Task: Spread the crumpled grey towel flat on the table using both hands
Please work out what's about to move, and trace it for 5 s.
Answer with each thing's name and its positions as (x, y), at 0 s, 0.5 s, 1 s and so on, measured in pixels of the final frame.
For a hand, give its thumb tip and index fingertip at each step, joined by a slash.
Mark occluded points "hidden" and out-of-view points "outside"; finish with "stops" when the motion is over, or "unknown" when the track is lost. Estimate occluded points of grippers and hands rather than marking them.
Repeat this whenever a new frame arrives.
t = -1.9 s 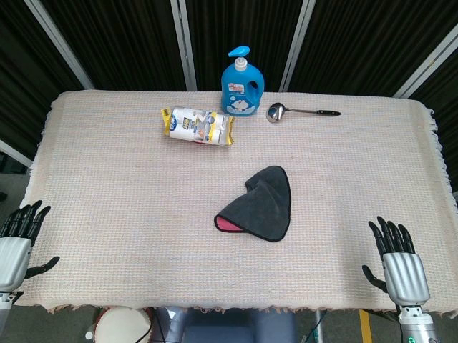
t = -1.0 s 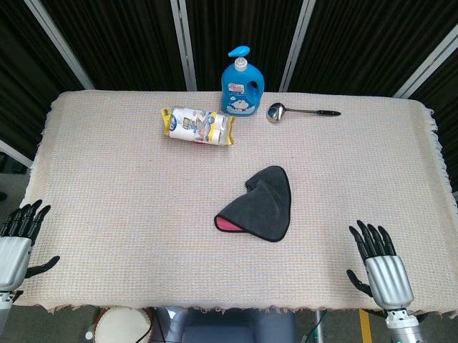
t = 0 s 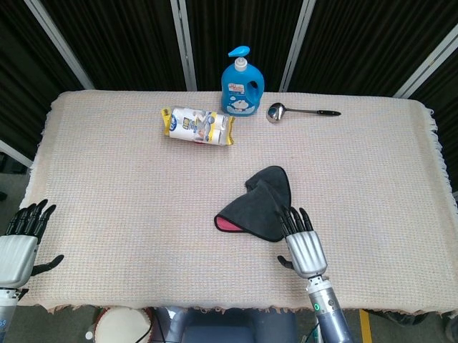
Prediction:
right robot hand: (279, 257)/(276, 212) (274, 252)/(272, 207) (269, 247)/(268, 203) (269, 242)/(271, 200) (274, 231)/(278, 200) (275, 231)/(276, 200) (275, 224)/(278, 201) (275, 223)/(278, 202) (276, 221)/(277, 203) (277, 215)/(278, 199) (280, 200)/(282, 188)

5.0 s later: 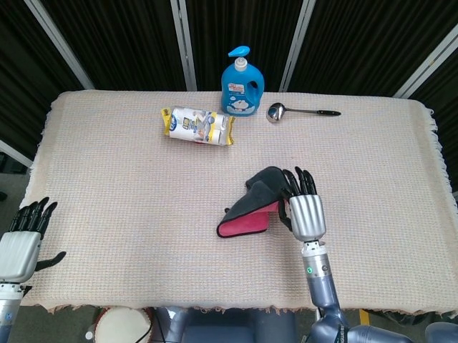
grey and pink towel: (258, 202) (256, 204) (256, 200) (253, 193) (250, 186) stops
left robot hand: (65, 253)/(57, 203) (83, 246)/(77, 196) (96, 239)/(90, 190) (111, 232)/(108, 183) (131, 231)/(131, 183) (164, 233)/(170, 184) (190, 235)/(209, 192) (197, 240)/(229, 205) (195, 239)/(230, 208) (211, 247)/(250, 222) (210, 224)/(225, 211)
right robot hand: (281, 201)/(282, 189) (275, 185)/(277, 172) (263, 166)/(263, 152) (246, 149)/(247, 136) (239, 140)/(239, 126) (238, 140)/(238, 126) (239, 141)/(239, 128) stops

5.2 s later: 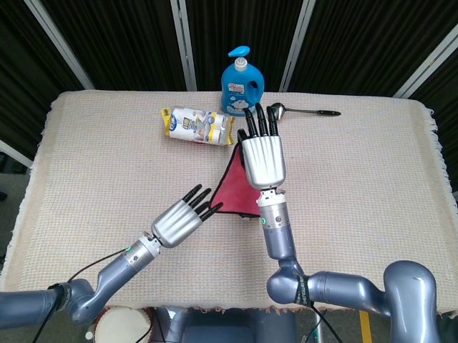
grey and pink towel: (246, 186) (246, 188) (247, 188) (247, 189) (245, 189) (243, 189) (241, 189) (241, 189) (232, 188) (222, 180) (219, 171)
left robot hand: (208, 212)/(213, 205) (194, 220)/(218, 188) (200, 226)/(213, 189) (208, 223)/(209, 192) (212, 218)/(211, 194) (217, 216)/(215, 195) (222, 213)/(216, 195) (219, 208)/(214, 193) (204, 193)/(202, 179) (192, 173)/(190, 160) (188, 158)/(188, 145)
right robot hand: (240, 144)/(240, 130) (240, 147)/(240, 133) (241, 148)/(240, 135) (241, 149)/(240, 135) (239, 149)/(238, 135) (236, 149)/(235, 135) (234, 149)/(233, 136) (237, 149)/(235, 136) (245, 148)/(245, 135) (252, 150)/(252, 137) (262, 147)/(263, 134)

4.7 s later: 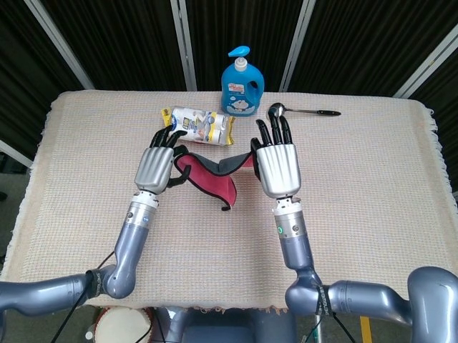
grey and pink towel: (218, 176) (220, 167) (223, 158) (228, 150) (238, 153) (247, 166) (250, 187) (252, 204) (253, 213) (252, 218) (251, 223)
left robot hand: (189, 166)/(188, 153) (187, 153)/(188, 139) (187, 141)/(189, 126) (198, 132)/(200, 117) (211, 143)/(214, 129) (216, 179)/(219, 165) (210, 212)/(213, 199) (208, 231)/(211, 220) (209, 246)/(212, 236) (209, 254)/(212, 244) (209, 261)/(212, 251)
right robot hand: (254, 152)/(254, 139) (268, 144)/(268, 131) (279, 135)/(281, 122) (280, 127)/(282, 113) (282, 131)/(284, 117) (291, 153)/(293, 139) (306, 179)/(306, 167) (313, 197)/(313, 185) (315, 207)/(314, 195) (315, 215)/(313, 204) (313, 224)/(312, 213)

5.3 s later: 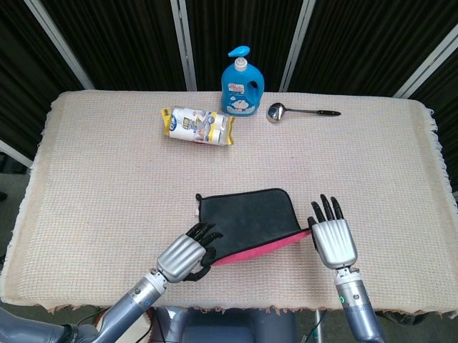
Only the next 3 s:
grey and pink towel: (250, 226) (249, 231) (248, 235) (249, 240) (251, 245) stops
left robot hand: (210, 267)/(213, 257) (211, 275)/(215, 266) (211, 281)/(216, 272) (209, 285)/(219, 268) (205, 288)/(226, 259) (179, 268)/(198, 226) (125, 258)/(126, 207)
right robot hand: (312, 229)/(310, 218) (310, 237)/(308, 227) (308, 242)/(305, 232) (308, 246)/(301, 229) (309, 248)/(297, 219) (321, 242)/(313, 209) (340, 257)/(343, 217)

